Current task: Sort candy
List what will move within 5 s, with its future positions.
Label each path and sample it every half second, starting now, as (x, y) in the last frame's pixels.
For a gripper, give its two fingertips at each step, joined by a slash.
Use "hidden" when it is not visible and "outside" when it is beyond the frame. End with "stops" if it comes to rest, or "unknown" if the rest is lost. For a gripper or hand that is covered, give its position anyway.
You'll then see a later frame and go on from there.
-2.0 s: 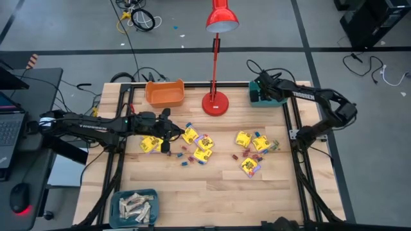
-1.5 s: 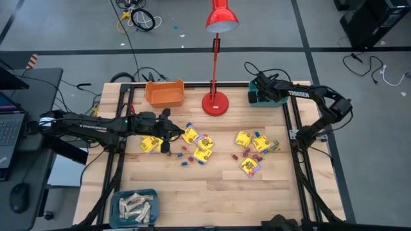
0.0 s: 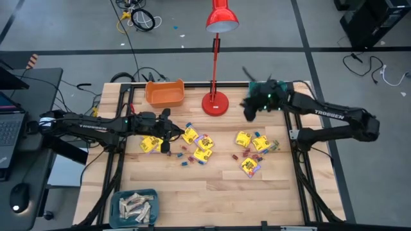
red wrapped candy: (235, 157) (235, 157) (235, 157) hidden hidden hidden hidden hidden (241, 123) (254, 107) hidden
robot's right gripper: (239, 106)/(242, 102) (235, 136)/(235, 131) (233, 152)/(233, 146) (236, 161)/(236, 156) (236, 162)/(236, 156) (236, 161)/(236, 157) (236, 160)/(236, 158) (235, 156)/(235, 155) (239, 140)/(239, 139) (249, 121)/(249, 120) (257, 95)/(257, 95)

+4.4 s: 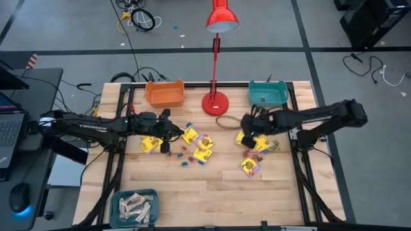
red wrapped candy: (254, 107) hidden hidden hidden hidden hidden hidden hidden hidden hidden (254, 97)
robot's right gripper: (246, 127)/(247, 126) (256, 99)/(257, 99) (261, 88)/(262, 88) (262, 89)/(263, 89) (261, 92)/(262, 92) (260, 93)/(261, 92) (259, 93)/(262, 92) (258, 91)/(260, 90) (244, 97)/(246, 95) (247, 132)/(248, 129) (257, 133)/(260, 130)

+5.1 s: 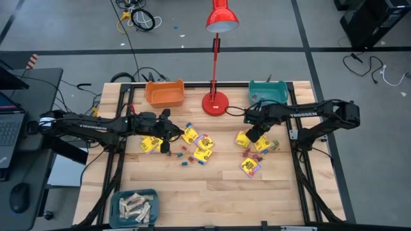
robot's right gripper: (258, 131)/(261, 129) (254, 134)/(258, 131) (254, 134)/(258, 131) (256, 134)/(259, 131) (257, 136)/(260, 133) (257, 135)/(259, 134) (257, 135)/(259, 134) (254, 128)/(256, 126) (248, 106)/(250, 104) (260, 89)/(262, 88) (263, 84)/(265, 84)

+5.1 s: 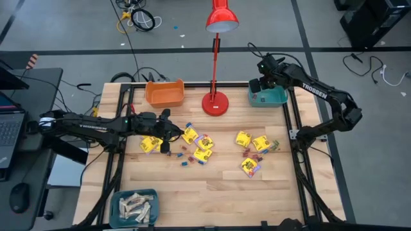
robot's left gripper: (184, 132)/(184, 133) (184, 132)/(184, 133) (184, 132)/(184, 133) (184, 132)/(184, 133) (184, 132)/(184, 133) (184, 132)/(184, 133) (184, 132)/(184, 133) (184, 132)/(184, 133) (184, 132)/(184, 133) (184, 133)/(184, 134) (179, 154)/(179, 155)
robot's right gripper: (262, 84)/(264, 84) (261, 85)/(263, 84) (257, 89)/(259, 89) (254, 90)/(256, 90) (253, 90)/(256, 90) (253, 91)/(255, 90) (255, 93)/(257, 93) (255, 94)/(257, 93) (255, 96)/(258, 95) (254, 95)/(259, 94) (244, 90)/(248, 87)

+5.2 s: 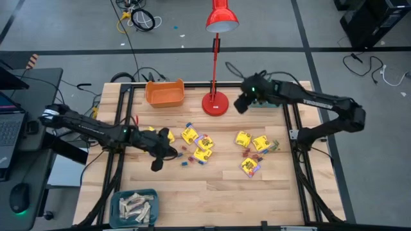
blue wrapped candy: (180, 155) (180, 155) (180, 155) (180, 155) (180, 155) (186, 154) (192, 153) (195, 150) (195, 147) stops
robot's left gripper: (177, 154)/(177, 155) (177, 154)/(177, 155) (177, 154)/(177, 158) (178, 153)/(178, 158) (178, 155)/(178, 157) (179, 155)/(179, 155) (191, 154)/(191, 154) (193, 151)/(193, 151) (194, 149)/(194, 149) (194, 145)/(194, 145) (194, 145)/(194, 145)
robot's right gripper: (238, 98)/(242, 94) (230, 124)/(232, 119) (226, 138)/(229, 133) (225, 139)/(227, 134) (225, 138)/(227, 133) (223, 139)/(225, 134) (211, 153)/(211, 146) (201, 154)/(201, 145) (199, 150)/(199, 142) (199, 148)/(198, 140) (198, 144)/(198, 139)

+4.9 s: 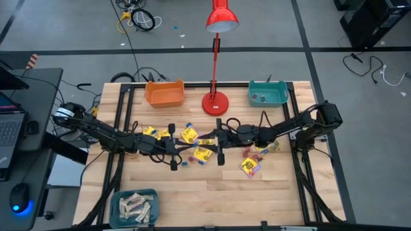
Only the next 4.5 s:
blue wrapped candy: (195, 144) (195, 144) (195, 143) (203, 133) (231, 109) hidden hidden hidden hidden hidden
robot's right gripper: (198, 145)/(198, 139) (198, 143)/(198, 143) (198, 143)/(198, 143) (202, 136)/(202, 136) (234, 106)/(234, 106) (260, 87)/(260, 87) (265, 91)/(265, 91) (264, 96)/(264, 96) (263, 96)/(265, 95) (263, 89)/(267, 88)

